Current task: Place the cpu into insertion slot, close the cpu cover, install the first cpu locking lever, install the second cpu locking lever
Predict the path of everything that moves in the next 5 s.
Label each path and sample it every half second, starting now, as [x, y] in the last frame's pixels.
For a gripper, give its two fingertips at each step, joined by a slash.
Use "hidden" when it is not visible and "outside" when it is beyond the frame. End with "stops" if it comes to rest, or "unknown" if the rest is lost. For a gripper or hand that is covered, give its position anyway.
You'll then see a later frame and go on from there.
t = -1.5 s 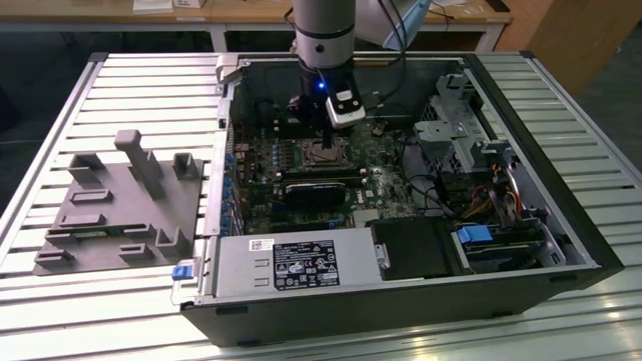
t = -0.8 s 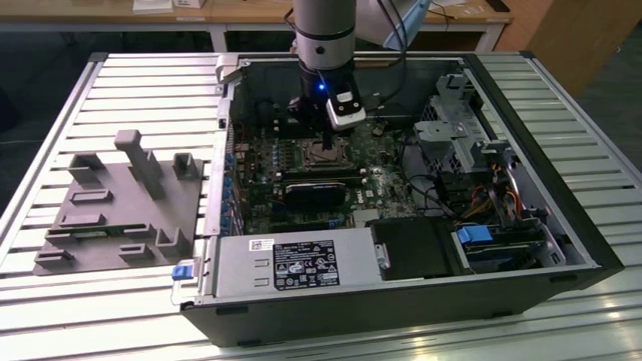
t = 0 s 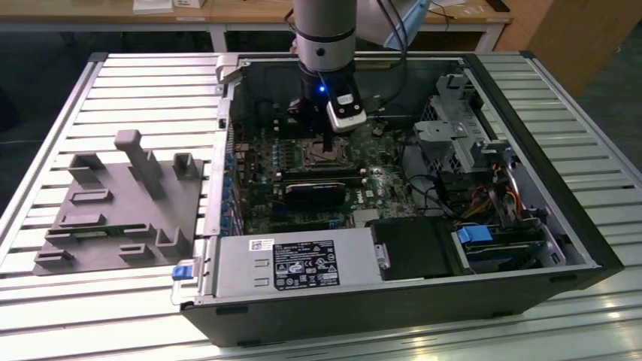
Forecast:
gripper: [330, 152]/[330, 152] [331, 154]/[330, 154] [331, 156]/[331, 156] [331, 156]/[331, 156] [332, 154]/[331, 154] [332, 155]/[332, 155] [333, 159]/[333, 159] [334, 162]/[333, 162] [332, 163]/[332, 163] [330, 164]/[330, 164] [324, 164]/[324, 164]

